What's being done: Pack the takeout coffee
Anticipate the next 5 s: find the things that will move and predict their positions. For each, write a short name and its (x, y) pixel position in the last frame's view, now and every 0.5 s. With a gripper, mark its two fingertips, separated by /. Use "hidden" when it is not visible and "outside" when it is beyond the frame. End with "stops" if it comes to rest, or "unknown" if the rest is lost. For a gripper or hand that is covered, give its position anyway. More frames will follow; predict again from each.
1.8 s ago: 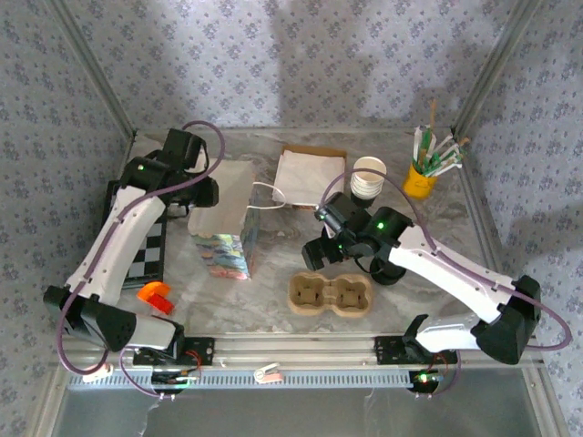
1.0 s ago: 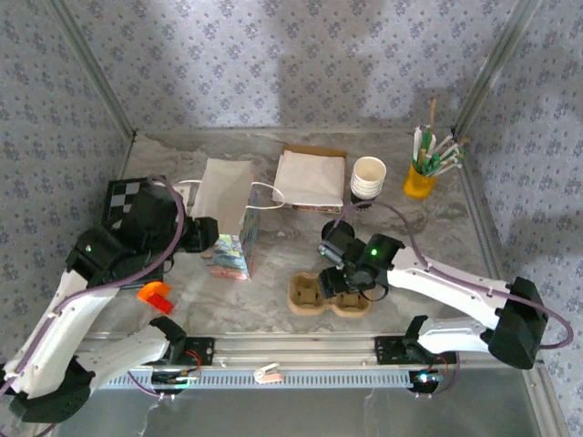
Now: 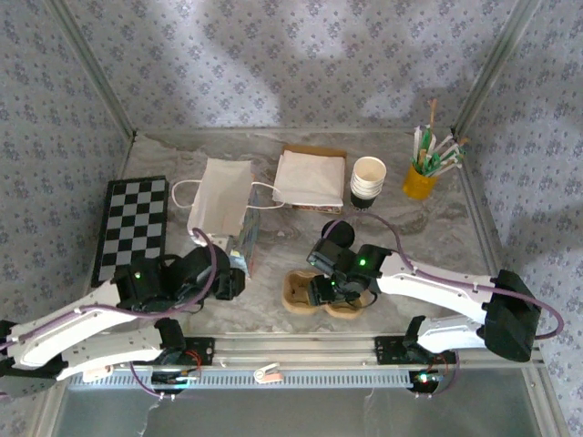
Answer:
brown pulp cup carrier: (324, 294) (325, 293) (326, 292) (327, 289) (327, 287) (326, 287) (326, 287) (326, 286) (326, 285) (325, 282) (325, 278)
robot's left gripper: (229, 276)/(241, 277) (265, 306)/(273, 308) (287, 312)/(293, 314) (286, 282)/(293, 282) (283, 283)/(289, 284) (275, 287)/(281, 287) (273, 287)/(280, 287) (272, 286)/(279, 286) (271, 286)/(277, 286) (270, 284)/(276, 284) (264, 284)/(270, 284)
robot's right gripper: (315, 299)/(331, 297) (319, 295)/(338, 289) (326, 286)/(342, 281) (324, 290)/(340, 283) (320, 284)/(336, 276) (319, 286)/(332, 278) (318, 285)/(332, 276) (319, 282)/(333, 273) (320, 283)/(330, 277) (321, 278)/(330, 273) (321, 270)/(331, 267)

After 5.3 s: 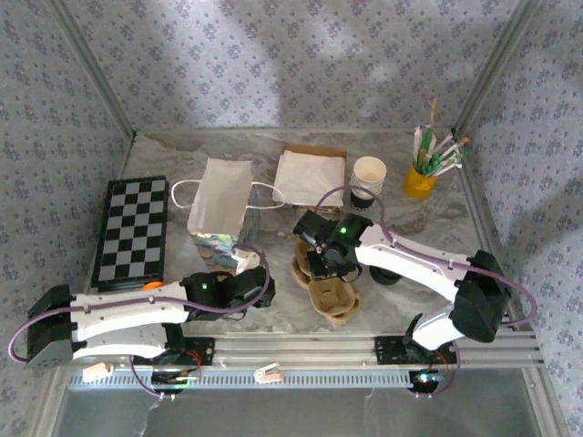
colorful paper bag: (226, 218) (226, 218) (226, 218) (226, 218) (226, 218) (226, 218) (226, 218) (232, 220) (247, 224) (253, 229) (252, 231)
brown pulp cup carrier: (324, 276) (325, 277) (324, 279) (328, 274) (332, 266) (336, 247) (330, 230) (321, 218) (308, 206) (284, 200) (264, 196)
robot's left gripper: (264, 284)/(270, 284) (263, 284)/(270, 284) (263, 284)/(269, 284) (262, 284)/(269, 284) (259, 276)/(268, 277) (209, 218)/(224, 218) (182, 201)/(201, 200) (203, 209)/(206, 209) (218, 218)/(218, 218) (227, 224)/(228, 223) (213, 221)/(221, 217)
robot's right gripper: (319, 274)/(330, 271) (315, 276)/(333, 272) (316, 278)/(333, 273) (319, 277)/(330, 273) (322, 268)/(334, 265) (331, 247)/(344, 245) (320, 230)/(333, 229) (316, 221)/(329, 220) (300, 208)/(314, 207) (277, 201)/(291, 200) (254, 199)/(268, 199)

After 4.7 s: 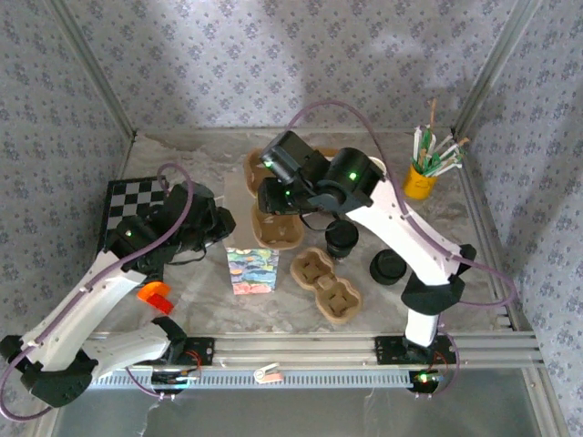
brown pulp cup carrier: (272, 198) (258, 195) (252, 196) (252, 202) (253, 209) (255, 215) (257, 221) (258, 225) (258, 230) (258, 233) (257, 238)
robot's right gripper: (266, 201)/(280, 201) (250, 195)/(264, 195) (246, 193)/(259, 194) (246, 198)/(258, 199) (248, 217)/(260, 217) (252, 219)/(264, 219) (256, 222)/(268, 223) (255, 226)/(267, 227) (253, 228)/(265, 229) (255, 234)/(266, 235) (255, 241)/(266, 241)

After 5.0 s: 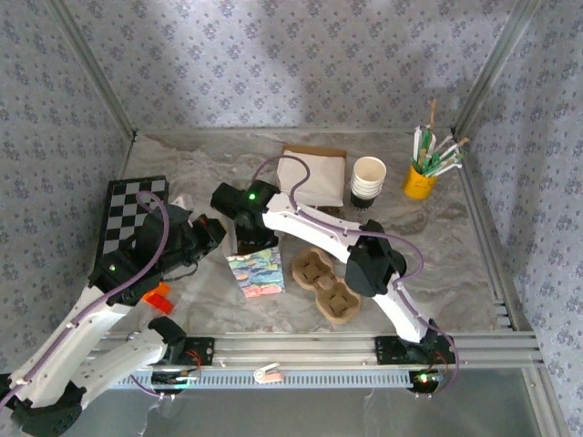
robot's right gripper: (255, 241)/(266, 241) (256, 242)/(267, 243) (258, 237)/(270, 238) (259, 238)/(272, 240) (262, 237)/(277, 238) (258, 233)/(278, 234) (255, 231)/(279, 232) (254, 230)/(282, 231) (253, 230)/(283, 230) stops

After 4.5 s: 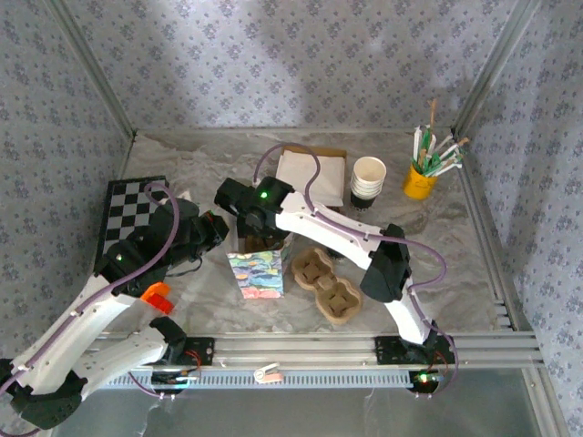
colorful paper bag: (257, 239) (256, 238) (255, 237) (253, 234) (247, 221) (246, 216) stops
brown pulp cup carrier: (261, 240) (261, 242) (262, 244) (261, 244) (252, 232) (249, 228) stops
robot's left gripper: (223, 224)/(223, 224) (222, 223)/(223, 223) (224, 222)/(224, 222) (220, 220)/(220, 220) (214, 209)/(214, 209) (209, 208)/(217, 203) (204, 215)/(217, 208) (199, 218)/(214, 211) stops
robot's right gripper: (252, 229)/(283, 229) (249, 228)/(281, 228) (246, 228)/(279, 227) (242, 217)/(277, 217) (266, 204)/(302, 202) (337, 234)/(369, 229) (331, 240)/(360, 230) (331, 240)/(357, 229) (332, 237)/(356, 228) (333, 231)/(359, 231) (332, 227)/(364, 230)

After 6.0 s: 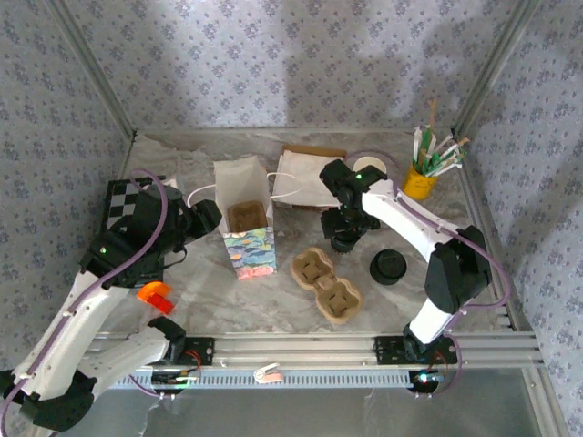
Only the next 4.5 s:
black lidded coffee cup: (344, 235) (345, 234) (345, 234) (345, 234) (346, 234) (347, 235) (349, 232) (350, 227) (337, 221) (321, 210)
robot's left gripper: (196, 219)/(213, 210) (196, 219)/(214, 210) (196, 219)/(214, 210) (197, 219)/(214, 210) (197, 219)/(215, 210) (197, 219)/(215, 210) (199, 217)/(217, 208) (209, 213)/(225, 208) (219, 207)/(226, 205) (222, 201)/(224, 201)
robot's right gripper: (334, 234)/(364, 228) (333, 231)/(362, 226) (335, 230)/(362, 226) (334, 229)/(362, 227) (334, 229)/(361, 227) (336, 228)/(360, 226) (341, 225)/(366, 224) (341, 219)/(367, 217) (330, 213)/(357, 210) (310, 202)/(337, 199)

